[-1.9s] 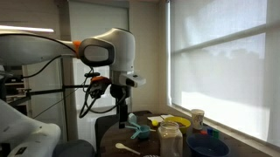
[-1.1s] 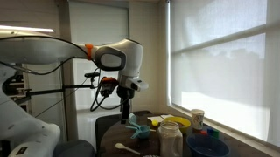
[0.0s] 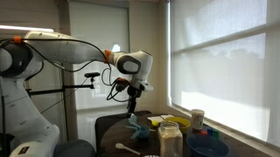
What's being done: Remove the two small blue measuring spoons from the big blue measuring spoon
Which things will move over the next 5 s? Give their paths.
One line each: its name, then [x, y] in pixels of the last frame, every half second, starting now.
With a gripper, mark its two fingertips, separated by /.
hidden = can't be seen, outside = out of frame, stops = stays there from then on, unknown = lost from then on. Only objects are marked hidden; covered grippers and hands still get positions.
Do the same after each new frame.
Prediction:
gripper: [128, 118]/[129, 110] [128, 122]/[128, 114] [130, 125]/[129, 117] [132, 125]/[132, 116] [133, 126]/[134, 118] [135, 126]/[135, 120] stops

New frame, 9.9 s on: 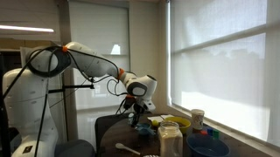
small blue measuring spoon: [142, 126] [142, 126] [143, 123] [141, 125] [139, 127] [136, 129] [134, 138] [133, 142] [130, 142] stops
gripper: [132, 127]/[133, 125] [133, 127]/[133, 125] [134, 123]/[135, 121] [134, 117]/[134, 115] [130, 117]/[131, 115] [126, 126]/[127, 124] [122, 135]/[125, 133] [123, 138]/[126, 135] [122, 137]/[129, 128] [121, 132]/[128, 122] [121, 132]/[128, 122]

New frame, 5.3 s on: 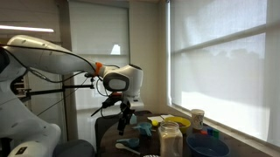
medium blue measuring spoon: [143, 127] [143, 127] [143, 127] [143, 127] [143, 127] [143, 127] [143, 127] [145, 128] [142, 124] [138, 119] [135, 115]
gripper: [121, 135]/[127, 125] [132, 132]/[131, 124] [139, 127]/[132, 121] [139, 128]/[131, 122] [141, 129]/[133, 123] [140, 131]/[135, 127] [138, 131]/[136, 129] [139, 129]/[137, 128] [138, 120]/[135, 119] [130, 115]/[128, 114] [130, 116]/[128, 115]

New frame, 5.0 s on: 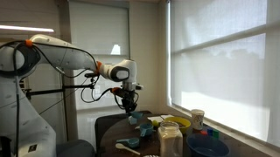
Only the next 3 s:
medium blue measuring spoon: [135, 115] [130, 121] [128, 128] [126, 131] stops
gripper: [130, 116]/[128, 115] [124, 120]/[122, 118] [122, 128]/[121, 126] [122, 130]/[121, 127] [123, 129]/[121, 122] [126, 121]/[124, 115] [130, 116]/[125, 111]

